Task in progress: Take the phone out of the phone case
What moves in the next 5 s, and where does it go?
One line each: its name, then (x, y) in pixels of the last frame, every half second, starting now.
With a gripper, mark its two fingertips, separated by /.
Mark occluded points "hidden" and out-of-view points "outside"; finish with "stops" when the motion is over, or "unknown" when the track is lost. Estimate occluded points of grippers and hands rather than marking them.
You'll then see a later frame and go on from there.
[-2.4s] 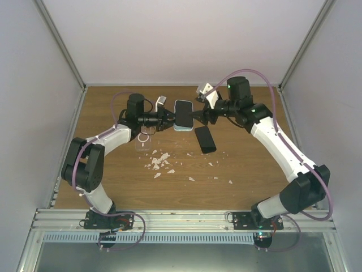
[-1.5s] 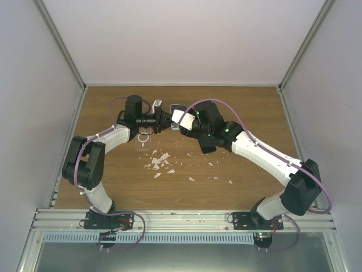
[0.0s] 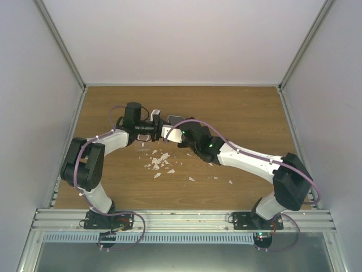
black phone: (176, 127) (174, 128) (173, 127) (173, 124) (180, 117) (180, 117) (180, 117) (180, 117) (180, 117) (184, 109) (189, 100)
light blue phone case: (175, 128) (173, 129) (165, 126) (157, 122) (159, 120) (163, 130) (161, 134) (161, 136) stops
robot's left gripper: (174, 129)/(175, 128) (172, 131)/(172, 129) (158, 127)/(159, 125) (157, 124)/(157, 123) (157, 124)/(158, 124) (160, 134)/(161, 134) (159, 138)/(161, 137) (156, 140)/(162, 137) (152, 140)/(165, 135) (153, 133)/(168, 128) (152, 106)/(163, 98)
robot's right gripper: (177, 127)/(177, 126) (175, 128)/(175, 127) (168, 124)/(168, 123) (172, 121)/(173, 120) (180, 114)/(181, 112) (181, 114)/(181, 113) (181, 114)/(182, 113) (181, 114)/(182, 113) (181, 114)/(182, 113) (182, 113)/(183, 112) (189, 100)/(189, 99)

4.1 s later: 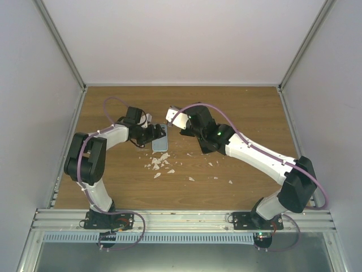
black phone: (180, 117) (185, 108) (189, 99) (188, 98) (187, 104) (187, 108) (186, 107) (186, 108) (180, 112) (181, 127) (184, 138)
robot's left gripper: (152, 140)/(166, 134) (153, 130)/(168, 125) (153, 103)/(163, 96) (160, 99)/(164, 89) (167, 102)/(170, 92) (171, 107)/(174, 98) (180, 111)/(181, 106) (183, 108)/(183, 107) (177, 112)/(177, 111) (178, 127)/(179, 127) (181, 139)/(182, 138)
robot's right gripper: (181, 115)/(182, 113) (183, 112)/(184, 111) (189, 99)/(189, 97) (191, 99)/(191, 98) (186, 108)/(186, 107) (187, 115)/(187, 115) (186, 115)/(186, 114) (186, 118)/(187, 113) (193, 124)/(197, 107) (211, 126)/(222, 108) (219, 128)/(235, 113)

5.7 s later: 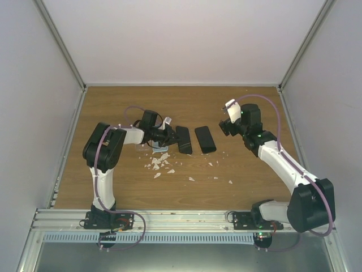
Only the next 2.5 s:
robot's left gripper: (182, 140)/(182, 139) (178, 141)/(183, 138) (175, 141)/(182, 136) (170, 131)/(183, 126) (155, 85)/(170, 86) (100, 85)/(117, 84)
robot's right gripper: (222, 121)/(241, 109) (221, 122)/(239, 110) (220, 122)/(238, 110) (219, 117)/(238, 105) (218, 95)/(238, 83) (239, 89)/(258, 85)

